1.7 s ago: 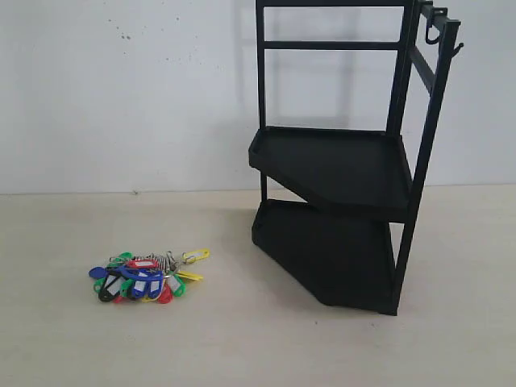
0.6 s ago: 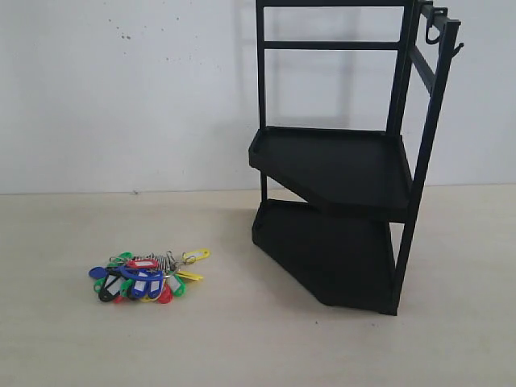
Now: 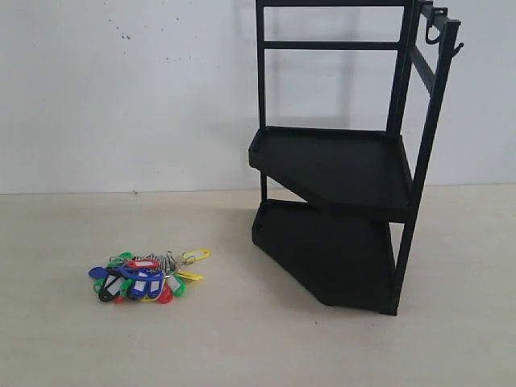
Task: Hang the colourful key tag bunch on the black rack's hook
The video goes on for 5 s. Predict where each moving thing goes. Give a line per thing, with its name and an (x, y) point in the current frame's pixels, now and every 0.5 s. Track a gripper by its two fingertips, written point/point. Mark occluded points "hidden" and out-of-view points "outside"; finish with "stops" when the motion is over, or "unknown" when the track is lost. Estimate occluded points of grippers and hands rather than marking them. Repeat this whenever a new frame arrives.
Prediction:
robot's right gripper: outside outside outside (386, 244)/(386, 243) (223, 266)/(223, 266) (103, 295)/(118, 265) (125, 289)/(142, 252) (135, 290)/(152, 255) (133, 297)/(150, 263) (144, 278)/(156, 258) (142, 276)/(149, 265)

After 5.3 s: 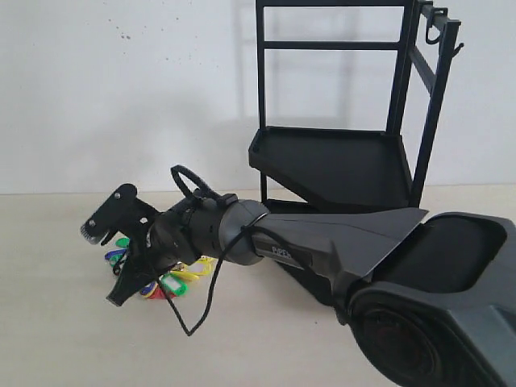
colourful key tag bunch: (156, 268) (133, 256) (164, 258) (192, 213) (273, 250) (239, 234) (282, 193) (278, 197) (334, 188) (501, 164) (500, 144)
robot's right gripper: (140, 261)/(142, 259) (112, 213)/(115, 213) (128, 206)/(131, 204) (159, 152)/(163, 150) (250, 188)/(254, 186) (244, 144)/(247, 143) (266, 99)/(269, 98) (250, 124)/(254, 122) (321, 94)/(325, 93) outside outside

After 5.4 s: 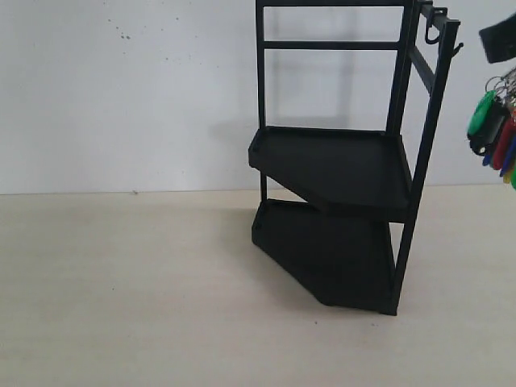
colourful key tag bunch: (498, 127) (502, 124) (497, 119) (482, 123) (467, 123) (465, 120) (469, 111) (461, 98) (457, 113) (448, 128) (434, 134)
robot's right gripper: outside (513, 33)/outside (507, 44)/(511, 43) (477, 56)/(480, 55) (498, 43)/(501, 42) (473, 64)/(476, 62) (489, 52)/(493, 50) (469, 29)/(472, 28) (459, 63)/(462, 62) (441, 79)/(476, 70) (464, 52)/outside

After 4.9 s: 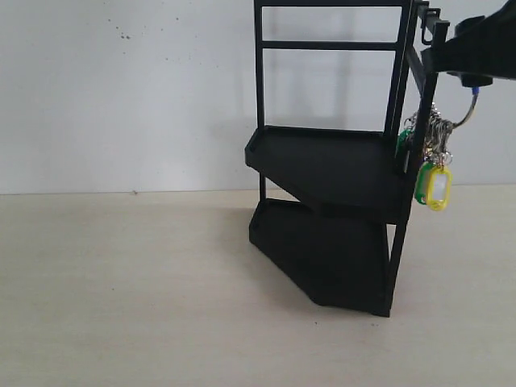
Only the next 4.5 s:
colourful key tag bunch: (435, 135) (429, 131) (422, 126) (424, 130) (424, 131) (421, 133) stops
robot's right gripper: (448, 61)/(504, 49) outside outside outside outside outside outside outside outside outside

